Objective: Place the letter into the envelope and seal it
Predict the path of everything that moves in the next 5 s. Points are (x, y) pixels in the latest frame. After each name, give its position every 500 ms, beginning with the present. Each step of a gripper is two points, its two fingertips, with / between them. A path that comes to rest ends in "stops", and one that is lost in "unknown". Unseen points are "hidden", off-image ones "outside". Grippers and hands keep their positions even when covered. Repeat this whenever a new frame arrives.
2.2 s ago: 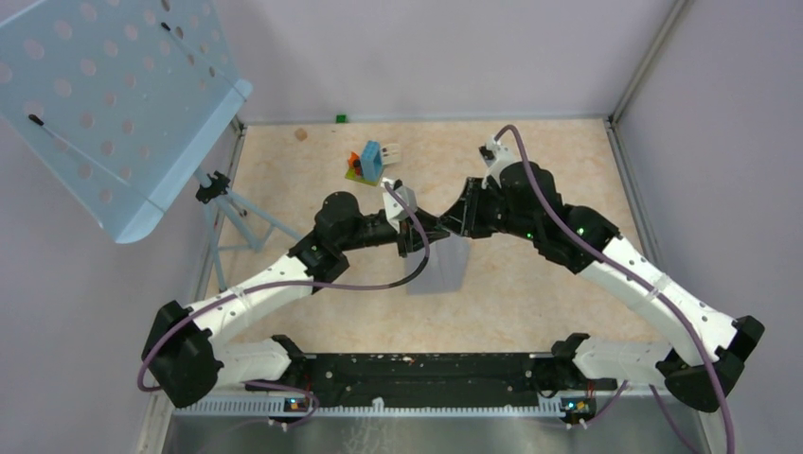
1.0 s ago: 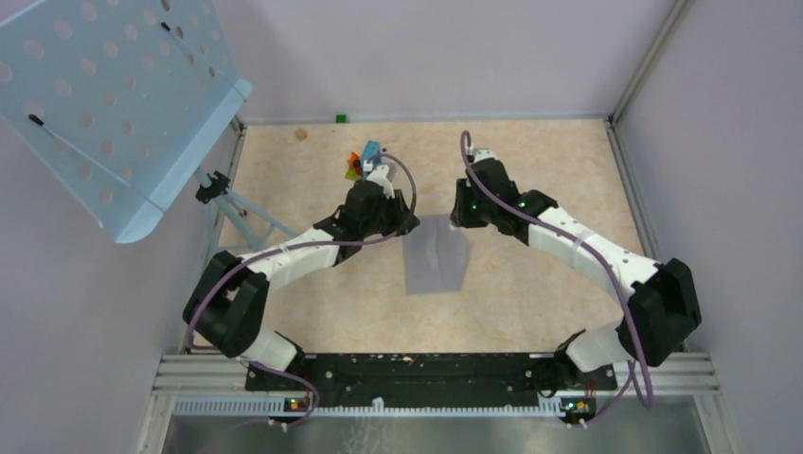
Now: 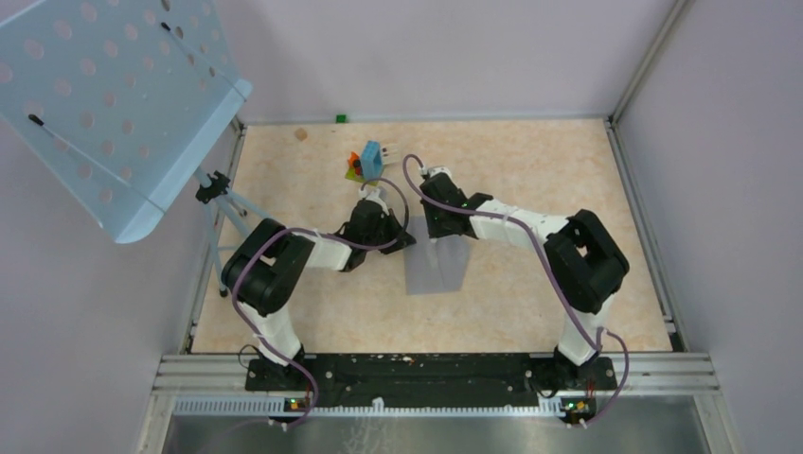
robot's left gripper: (414, 240)/(414, 240) (414, 240)/(414, 240) (414, 240)/(414, 240) (414, 240)/(414, 240) (416, 227)/(416, 227) stops
robot's right gripper: (431, 230)/(437, 229) (430, 225)/(435, 224) (430, 231)/(435, 230) (429, 228)/(434, 227) (428, 228)/(434, 226) (428, 228)/(433, 227) (428, 230)/(433, 228) (429, 234)/(434, 232) (431, 238)/(436, 237) (433, 245)/(438, 243) (437, 251)/(442, 249)

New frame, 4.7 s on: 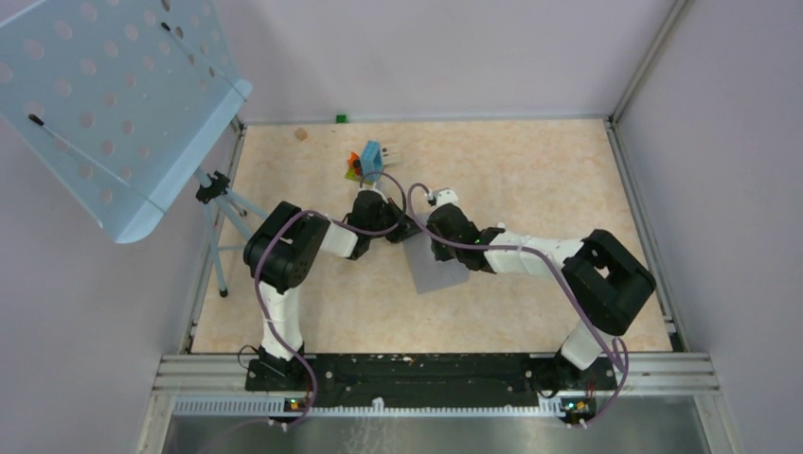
robot's right gripper: (435, 248)/(440, 246) (437, 252)/(443, 250) (434, 248)/(440, 246) (430, 240)/(435, 239) (429, 232)/(434, 231) (429, 225)/(435, 224) (428, 227)/(434, 226) (430, 232)/(435, 231) (432, 238)/(437, 237) (434, 246)/(440, 244) (438, 253)/(443, 252)

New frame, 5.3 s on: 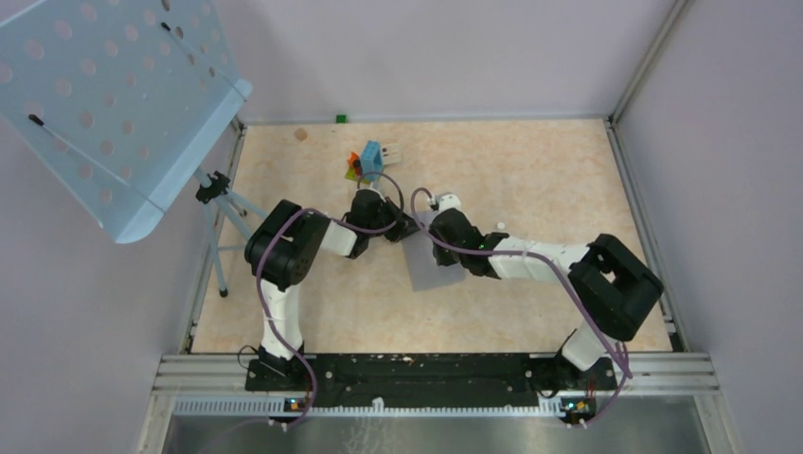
white glue stick: hidden hidden hidden hidden hidden hidden hidden hidden (445, 256) (448, 235) (450, 229)
robot's left gripper: (421, 225)/(421, 225) (421, 225)/(421, 225) (421, 225)/(421, 225) (421, 224)/(421, 224) (421, 224)/(421, 224) (421, 224)/(421, 224) (421, 224)/(421, 224) (421, 224)/(421, 224) (421, 222)/(421, 222) (418, 186)/(433, 182) (409, 175)/(426, 199)
robot's right gripper: (436, 253)/(441, 251) (429, 245)/(434, 244) (425, 237)/(431, 235) (429, 227)/(434, 225) (430, 225)/(436, 224) (431, 232)/(436, 230) (429, 240)/(434, 238) (434, 250)/(439, 248) (447, 252)/(453, 251) (459, 214)/(465, 214) (465, 212)/(470, 212)

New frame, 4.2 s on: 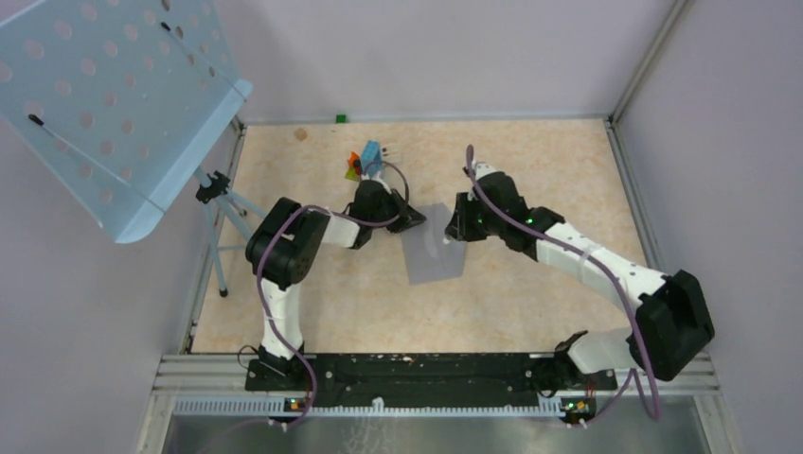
white glue stick: (447, 238) (449, 232) (451, 226) (452, 221) (448, 218) (447, 217) (446, 216) (447, 216) (447, 216) (445, 216) (440, 217)
robot's left gripper: (422, 219)/(424, 217) (411, 161)/(432, 168) (424, 186)/(436, 219) (447, 207)/(453, 238) (452, 212)/(456, 232) (456, 219)/(457, 225) stops
robot's right gripper: (449, 230)/(454, 229) (462, 211)/(468, 210) (466, 213)/(471, 212) (453, 213)/(458, 212) (447, 210)/(453, 209) (445, 210)/(451, 209) (442, 208)/(452, 208) stops

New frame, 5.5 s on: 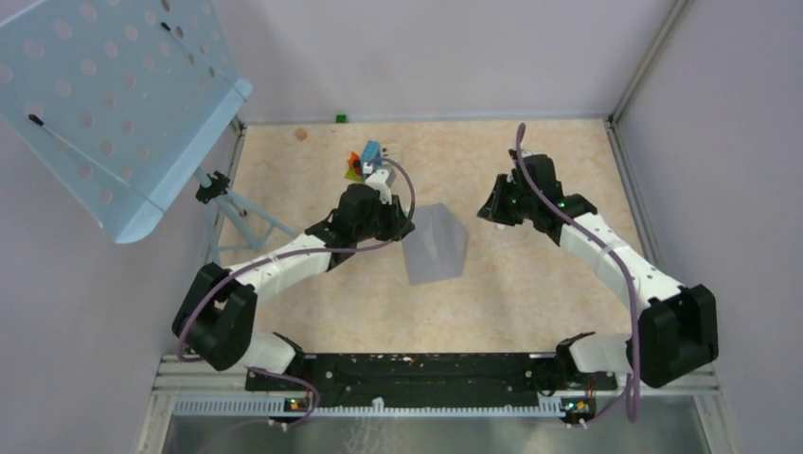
robot's right gripper: (480, 213)/(483, 213) (478, 227)/(478, 227) (476, 235)/(477, 235) (461, 233)/(461, 233) (440, 239)/(440, 239) (434, 241)/(434, 241) (428, 236)/(428, 236) (425, 237)/(425, 237) (430, 234)/(430, 234) (434, 223)/(434, 223) (435, 220)/(435, 220)

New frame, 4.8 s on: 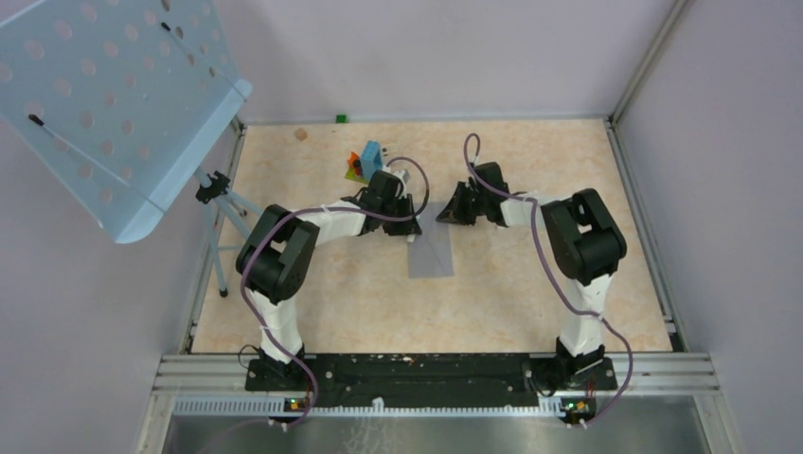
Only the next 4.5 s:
robot's right gripper: (437, 219)/(437, 219) (430, 229)/(430, 229) (427, 236)/(427, 236) (426, 240)/(427, 240) (433, 250)/(434, 250) (438, 262)/(439, 262) (437, 250)/(437, 250) (437, 256)/(438, 256) (434, 241)/(434, 241) (433, 236)/(433, 236)

